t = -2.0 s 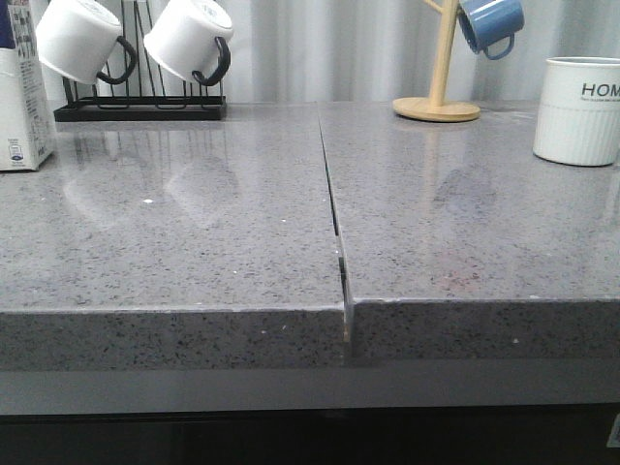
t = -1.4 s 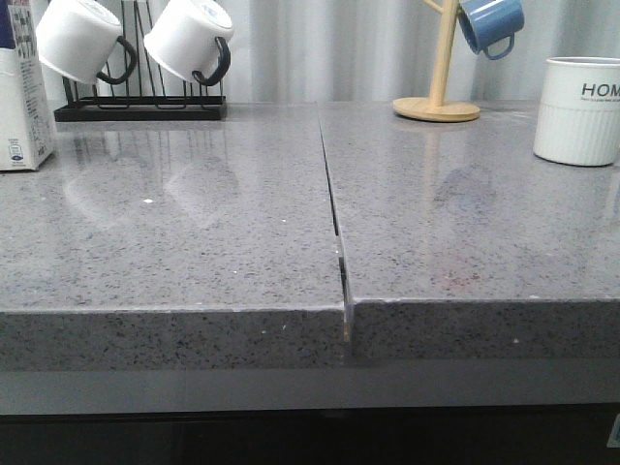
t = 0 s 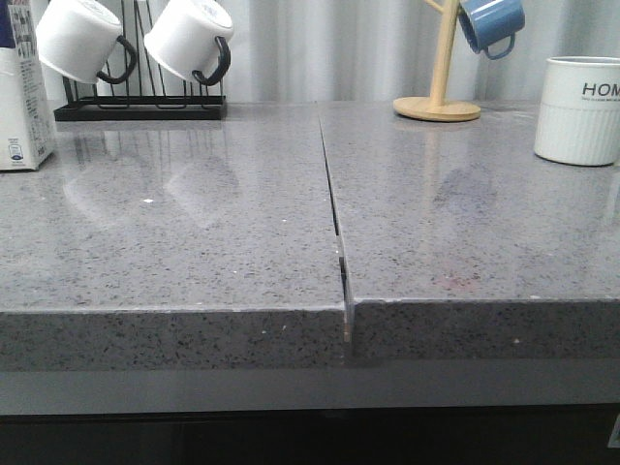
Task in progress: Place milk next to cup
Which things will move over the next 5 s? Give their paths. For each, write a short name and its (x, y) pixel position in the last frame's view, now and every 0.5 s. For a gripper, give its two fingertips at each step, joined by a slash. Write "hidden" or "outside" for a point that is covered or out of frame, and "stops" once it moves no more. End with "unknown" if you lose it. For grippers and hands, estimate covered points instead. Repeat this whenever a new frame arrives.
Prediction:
white HOME mug: (585, 110) (585, 110) (585, 110) (585, 110) (590, 104) (539, 70) (432, 90) (345, 109) (343, 124) stops
robot's right gripper: outside outside outside outside outside (586, 64)/(590, 64) (414, 69)/(418, 69) (385, 131)/(389, 131) (378, 133)/(396, 133) (415, 125)/(438, 125) (575, 22)/(575, 22)

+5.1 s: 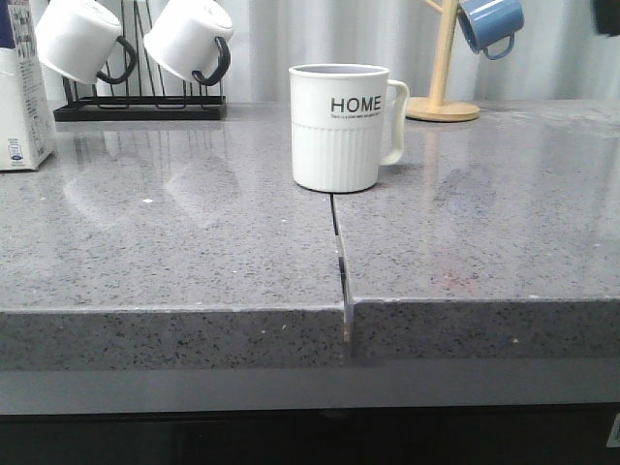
blue and white milk carton: (8, 81) (8, 81) (8, 81) (8, 81) (8, 81) (8, 81) (8, 81) (7, 81) (1, 81) (22, 44) (111, 59)
robot's left gripper: outside outside outside outside outside outside outside/(23, 32) outside/(56, 74) outside/(50, 87) (14, 54)/(68, 49) (170, 40)/(218, 32)

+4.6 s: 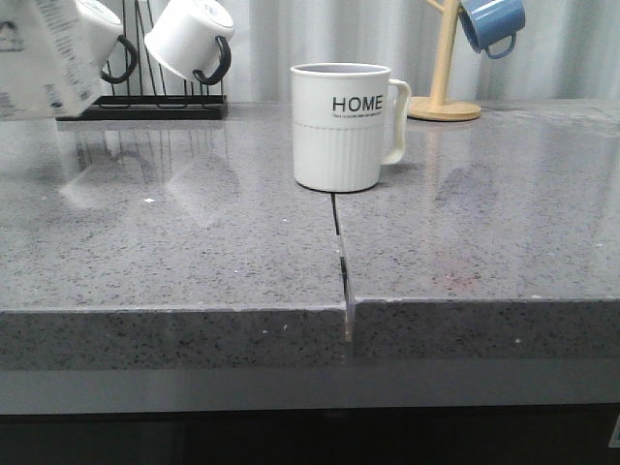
blue and white milk carton: (27, 35) (133, 64) (219, 88) (225, 88) stops
robot's left gripper: (35, 33)/(89, 28) (197, 58)/(245, 50) (251, 91)/(299, 85) (237, 84)/(307, 74) (191, 50)/(239, 40) outside outside outside outside outside outside

